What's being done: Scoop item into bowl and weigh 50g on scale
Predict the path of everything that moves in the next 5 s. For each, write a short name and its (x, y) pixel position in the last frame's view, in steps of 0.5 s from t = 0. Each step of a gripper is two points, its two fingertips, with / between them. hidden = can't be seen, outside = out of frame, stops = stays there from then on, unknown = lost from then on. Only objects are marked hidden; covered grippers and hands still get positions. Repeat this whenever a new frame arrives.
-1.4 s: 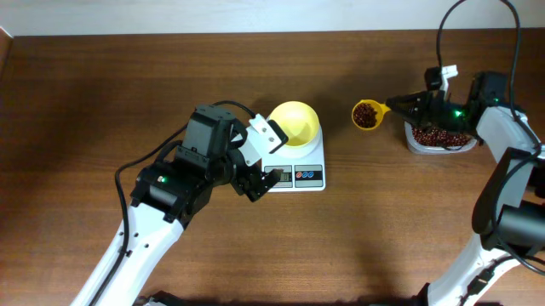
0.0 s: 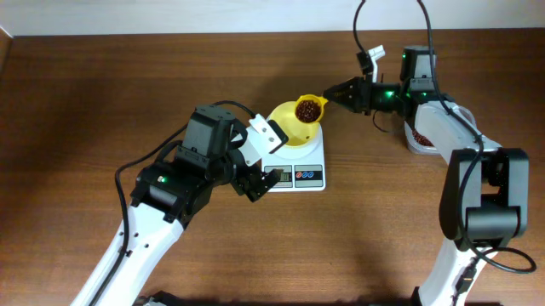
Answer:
yellow scoop: (313, 107) (308, 108) (304, 108) (301, 108) (297, 107) (295, 108) (295, 110) (295, 110) (298, 107) (301, 104) (302, 104)
robot's right gripper: (324, 93)/(324, 94) (322, 94)/(322, 94) (313, 96)/(313, 96) (312, 97)/(312, 97) (300, 102)/(300, 102) (300, 102)/(300, 102) (300, 106)/(300, 106) (300, 105)/(300, 105) (300, 105)/(300, 105) (311, 99)/(311, 99) (310, 102)/(310, 102)

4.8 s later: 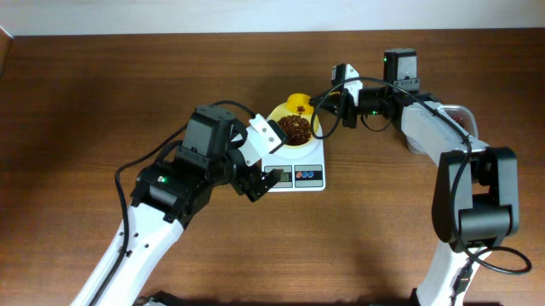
yellow scoop: (303, 103) (300, 106) (298, 112) (300, 101) (327, 53) (370, 39) (387, 48) (412, 58) (428, 74) (431, 99) (433, 123)
robot's right gripper: (310, 101)/(310, 101) (306, 104)/(306, 104) (306, 112)/(306, 111) (305, 108)/(305, 108) (344, 42)/(344, 42) (385, 35)/(385, 35) (386, 34)/(386, 34) (404, 38)/(404, 38) (456, 86)/(457, 87) (454, 118)/(454, 118) (432, 117)/(432, 117)

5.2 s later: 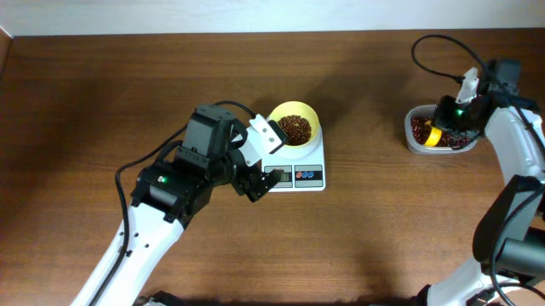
yellow scoop: (434, 133) (443, 129) (445, 122) (418, 101) (374, 87) (341, 88) (317, 99) (301, 105) stops
robot's right gripper: (437, 120)/(437, 120) (452, 120)/(452, 120) (461, 113)/(461, 114) (438, 96)/(438, 96) (385, 77)/(385, 77) (342, 73)/(342, 73) (319, 85)/(320, 85) (311, 92)/(311, 92) (299, 97)/(299, 97) stops

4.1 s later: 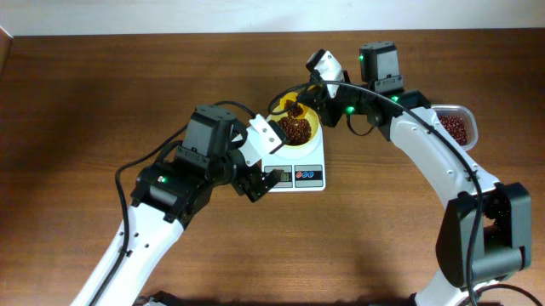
yellow scoop: (297, 104) (297, 104) (297, 104) (298, 104) (299, 103) (301, 102) (303, 101) (303, 103) (305, 106) stops
robot's right gripper: (299, 97)/(299, 97) (299, 97)/(299, 97) (300, 97)/(300, 96) (301, 97)/(301, 97) (303, 96)/(303, 96) (303, 96)/(303, 96) (306, 94)/(306, 94) (306, 96)/(306, 96) (307, 100)/(307, 100) stops

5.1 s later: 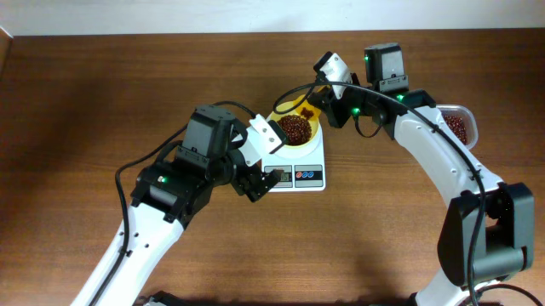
yellow scoop: (308, 105) (304, 105) (304, 104) (303, 102) (303, 100) (306, 93) (316, 80) (325, 67) (380, 81) (429, 117) (439, 130)
robot's right gripper: (311, 99)/(311, 99) (307, 98)/(307, 98) (307, 98)/(307, 98) (306, 97)/(306, 97) (306, 97)/(306, 97) (305, 97)/(305, 97) (303, 98)/(303, 98) (304, 72)/(304, 72) (398, 70)/(398, 70) (437, 99)/(437, 99) (443, 116)/(443, 116)

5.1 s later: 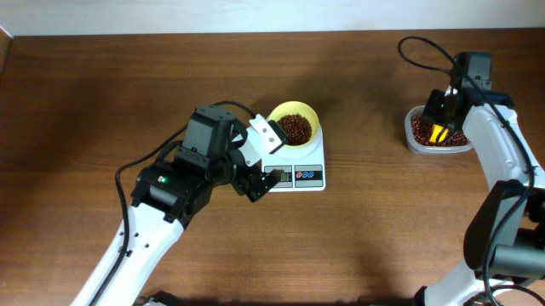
yellow scoop: (439, 132) (434, 131) (441, 129) (440, 120) (443, 114) (454, 115) (456, 123) (448, 121) (429, 115) (379, 96) (321, 95)
robot's right gripper: (442, 114)/(442, 114) (435, 112)/(435, 112) (450, 117)/(450, 117) (451, 108)/(452, 108) (453, 98)/(454, 98) (463, 103)/(463, 103) (462, 111)/(463, 111) (458, 110)/(458, 110) (441, 103)/(441, 103) (378, 81)/(378, 81) (326, 84)/(326, 84)

